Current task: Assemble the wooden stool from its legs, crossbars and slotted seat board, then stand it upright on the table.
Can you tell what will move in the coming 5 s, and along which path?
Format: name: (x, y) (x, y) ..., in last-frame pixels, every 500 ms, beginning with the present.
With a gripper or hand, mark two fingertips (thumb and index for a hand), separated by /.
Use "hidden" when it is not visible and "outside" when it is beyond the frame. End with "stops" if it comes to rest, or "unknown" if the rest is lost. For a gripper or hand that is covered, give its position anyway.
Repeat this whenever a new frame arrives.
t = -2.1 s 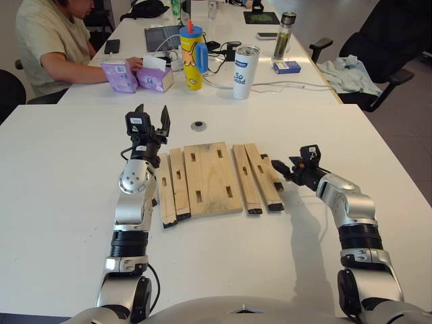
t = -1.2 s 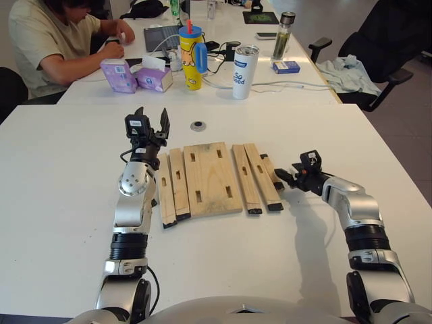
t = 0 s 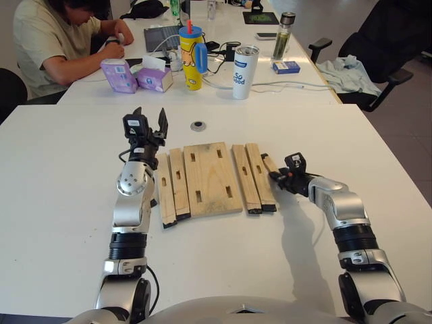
short wooden crossbar: (273, 171) (286, 138) (243, 113) (232, 119) (231, 119) (200, 129) (168, 143) (161, 162) (159, 163) (156, 161) (155, 162)
slotted wooden leg: (180, 183) (180, 183) (180, 183) (180, 183) (180, 183) (180, 183) (180, 183) (179, 183) (176, 183) (167, 184) (162, 184)
left gripper: (140, 107)/(163, 107) (138, 108)/(159, 105) (207, 93)/(216, 90) (219, 88)/(226, 90) (217, 91)/(222, 92) (182, 106)/(187, 107) (146, 125)/(150, 126) (140, 146)/(144, 147) (140, 146)/(144, 147) (144, 143)/(149, 143) (149, 144)/(153, 144)
right gripper: (269, 173)/(279, 169) (280, 141)/(291, 139) (238, 120)/(250, 114) (227, 126)/(238, 117) (227, 128)/(238, 119) (240, 136)/(250, 129) (253, 144)/(262, 140) (250, 146)/(260, 141) (246, 146)/(255, 141) (245, 148)/(254, 142) (244, 151)/(253, 144)
hand on the left: (119, 47)/(124, 53) (119, 47)/(124, 53) (119, 47)/(124, 53) (119, 47)/(124, 53) (119, 47)/(124, 53) (119, 47)/(124, 53) (119, 47)/(124, 53) (119, 47)/(124, 53) (119, 45)/(123, 52) (106, 35)/(110, 39) (88, 24)/(92, 22)

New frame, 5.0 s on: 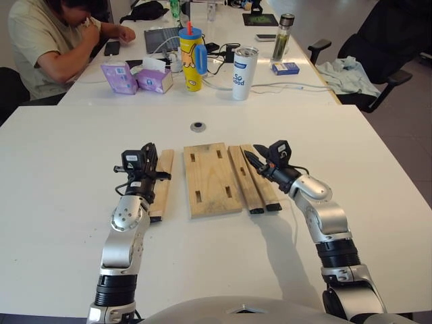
short wooden crossbar: (155, 162) (155, 160) (155, 160) (157, 160) (158, 158) (158, 156) (155, 155) (155, 155) (155, 155) (152, 133) (165, 110)
slotted wooden leg: (162, 184) (161, 183) (161, 183) (162, 182) (163, 181) (163, 178) (161, 178) (161, 178) (161, 178) (160, 156) (182, 135)
left gripper: (149, 144)/(153, 144) (139, 134)/(150, 134) (113, 45)/(136, 43) (130, 92)/(150, 92) (140, 122)/(159, 123) (144, 141)/(163, 141) (118, 110)/(140, 110) (126, 126)/(146, 126) (143, 144)/(158, 144) (142, 118)/(150, 119) (150, 89)/(159, 91)
right gripper: (244, 151)/(253, 144) (242, 150)/(252, 144) (240, 151)/(248, 145) (236, 152)/(245, 146) (234, 152)/(243, 146) (232, 152)/(241, 146) (231, 154)/(240, 148) (228, 157)/(237, 151) (225, 159)/(233, 153) (231, 152)/(240, 146) (244, 131)/(246, 131)
hand on the left: (88, 24)/(92, 22) (117, 42)/(120, 47) (117, 42)/(120, 47) (119, 42)/(122, 47) stops

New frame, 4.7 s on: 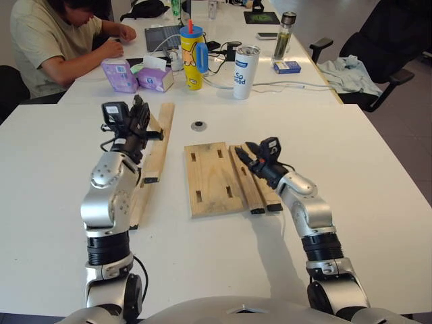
slotted wooden seat board: (213, 178) (213, 178) (213, 178) (213, 178) (213, 178) (213, 178) (213, 178) (213, 178) (209, 178) (204, 178) (204, 178)
short wooden crossbar: (150, 119) (175, 104) (199, 94) (209, 97) (211, 95) (216, 100) (246, 101) (248, 112) (229, 131) (216, 145) (205, 152)
slotted wooden leg: (159, 142) (196, 131) (229, 124) (239, 128) (241, 127) (248, 131) (276, 125) (280, 130) (264, 144) (251, 153) (240, 153)
left gripper: (138, 102)/(146, 103) (158, 81)/(168, 83) (177, 65)/(189, 68) (187, 65)/(198, 69) (187, 59)/(198, 65) (142, 22)/(157, 32) (182, 118)/(193, 138) (223, 196)/(228, 220) (215, 195)/(216, 218) (208, 195)/(206, 218) (208, 196)/(206, 218)
right gripper: (235, 147)/(245, 142) (250, 120)/(247, 124) (263, 95)/(249, 110) (260, 92)/(247, 107) (257, 94)/(247, 102) (263, 100)/(255, 105) (287, 99)/(286, 104) (285, 110)/(286, 109) (266, 128)/(265, 120) (250, 140)/(249, 129) (236, 145)/(234, 132)
hand on the right: (124, 35)/(129, 40) (124, 35)/(129, 40) (124, 35)/(129, 40) (124, 35)/(129, 39) (125, 32)/(131, 35) outside outside (119, 28)/(125, 30) (120, 31)/(125, 34) (121, 35)/(126, 39) (122, 35)/(128, 39)

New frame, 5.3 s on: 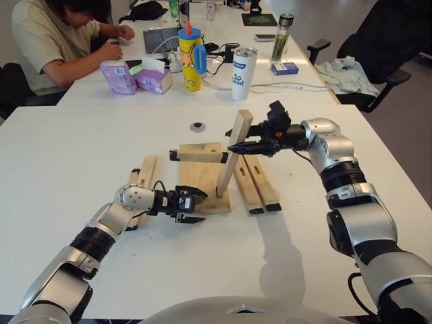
short wooden crossbar: (198, 157) (201, 173) (207, 170) (203, 166) stops
slotted wooden leg: (234, 154) (235, 168) (240, 167) (236, 162) (234, 161) (236, 162) stops
slotted wooden leg: (246, 179) (245, 180) (246, 181) (244, 181) (244, 181) (246, 182) (250, 159) (276, 74) (259, 107) (232, 169) (234, 182)
left gripper: (208, 196)/(206, 219) (209, 196)/(210, 219) (213, 194)/(216, 217) (209, 192)/(213, 213) (209, 190)/(212, 212) (210, 190)/(214, 212) (213, 188)/(216, 211) (222, 187)/(230, 212) (219, 162)/(227, 184) (214, 131)/(219, 149) (215, 142)/(218, 151)
right gripper: (227, 148)/(225, 134) (236, 174)/(234, 155) (266, 186)/(269, 165) (241, 178)/(258, 171) (235, 188)/(253, 183) (241, 192)/(255, 188) (244, 169)/(257, 167) (267, 104)/(284, 105) (266, 143)/(276, 135) (259, 208)/(261, 188) (263, 216)/(263, 196)
hand on the left: (118, 47)/(122, 53) (123, 52)/(127, 58) (126, 53)/(130, 59) (122, 53)/(126, 59) (122, 53)/(126, 59) (124, 55)/(128, 61) (124, 55)/(128, 61) (121, 46)/(125, 52) stops
hand on the right: (122, 36)/(128, 39) (127, 42)/(133, 46) (130, 43)/(136, 47) (126, 45)/(132, 49) (126, 45)/(132, 49) (129, 46)/(135, 50) (129, 46)/(135, 50) (121, 38)/(127, 44) stops

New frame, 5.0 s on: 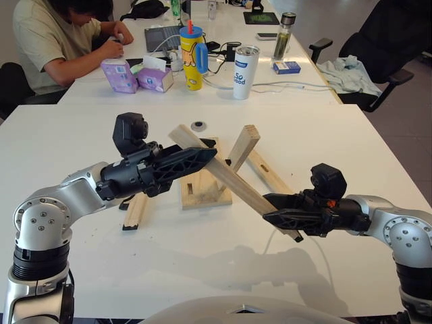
slotted wooden seat board: (204, 171) (204, 171) (204, 171) (205, 171) (209, 169) (210, 168) (211, 168) (215, 169) (218, 169) stops
short wooden crossbar: (203, 164) (203, 164) (203, 164) (206, 163) (213, 159) (213, 159) (214, 159) (218, 158) (221, 157) stops
slotted wooden leg: (238, 160) (238, 160) (238, 160) (240, 158) (246, 151) (246, 152) (247, 152) (251, 152) (254, 151) stops
slotted wooden leg: (234, 182) (219, 187) (151, 187) (133, 160) (155, 161) (166, 161) (178, 161) (188, 160) (192, 161) stops
left gripper: (215, 142)/(218, 151) (199, 153)/(201, 161) (137, 161)/(141, 169) (118, 136)/(123, 144) (143, 139)/(149, 149) (159, 141)/(163, 155) (175, 142)/(179, 158) (189, 141)/(194, 156) (194, 142)/(198, 157) stops
right gripper: (263, 216)/(263, 196) (266, 214)/(254, 197) (220, 205)/(226, 192) (196, 191)/(211, 183) (204, 194)/(219, 183) (202, 199)/(216, 186) (200, 204)/(214, 188) (198, 188)/(212, 174) (201, 143)/(216, 129) (215, 102)/(235, 85) (212, 146)/(223, 130)
hand on the left: (119, 44)/(123, 51) (119, 44)/(123, 51) (119, 44)/(123, 51) (120, 44)/(124, 51) (120, 44)/(124, 51) (120, 45)/(124, 52) (122, 46)/(126, 53) (126, 49)/(131, 56) stops
hand on the right: (118, 36)/(124, 43) (118, 36)/(124, 43) (118, 36)/(124, 43) (119, 36)/(125, 43) (119, 37)/(125, 43) (120, 38)/(126, 44) (121, 39)/(127, 46) (126, 44)/(132, 50) (128, 47)/(134, 54) stops

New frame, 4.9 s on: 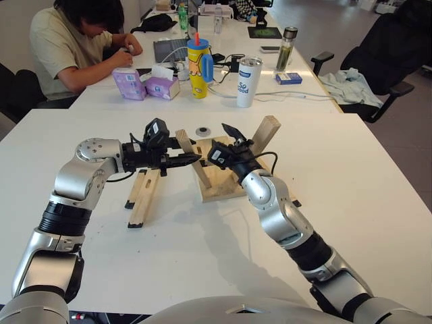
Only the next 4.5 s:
slotted wooden seat board: (220, 168) (218, 167) (216, 166) (216, 165) (216, 166) (213, 166) (208, 165) (205, 166) (203, 172) (196, 183)
short wooden crossbar: (223, 157) (222, 157) (221, 157) (222, 157) (222, 157) (217, 158) (209, 157) (206, 158) (197, 165) (175, 176)
slotted wooden leg: (255, 150) (253, 149) (253, 148) (254, 148) (254, 149) (248, 149) (241, 149) (239, 151) (230, 162) (205, 182)
slotted wooden leg: (194, 160) (191, 159) (190, 158) (190, 158) (191, 159) (185, 158) (176, 157) (173, 157) (163, 160) (144, 161)
left gripper: (196, 142)/(202, 156) (193, 141)/(198, 155) (190, 145)/(197, 160) outside (169, 73)/(196, 82) (152, 102)/(178, 107) (123, 139)/(150, 138) (104, 137)/(136, 133) (121, 155)/(154, 158) (149, 203)/(162, 220)
right gripper: (212, 140)/(222, 124) (213, 170)/(225, 156) (211, 188)/(222, 177) (209, 192)/(220, 181) (209, 192)/(220, 181) (200, 191)/(210, 181) (209, 181)/(222, 173) (286, 149)/(304, 146) (237, 163)/(248, 151) (211, 175)/(213, 156)
hand on the left: (127, 51)/(132, 59) (124, 50)/(128, 58) (120, 48)/(125, 55) (119, 46)/(124, 53) (121, 48)/(125, 55) (120, 47)/(124, 54) (117, 43)/(121, 49) stops
hand on the right: (128, 47)/(134, 54) (124, 45)/(130, 52) (120, 43)/(126, 49) (120, 40)/(126, 47) (121, 43)/(127, 50) (120, 42)/(127, 49) (118, 37)/(124, 43) (116, 37)/(122, 44) (120, 36)/(126, 42) (122, 34)/(128, 39)

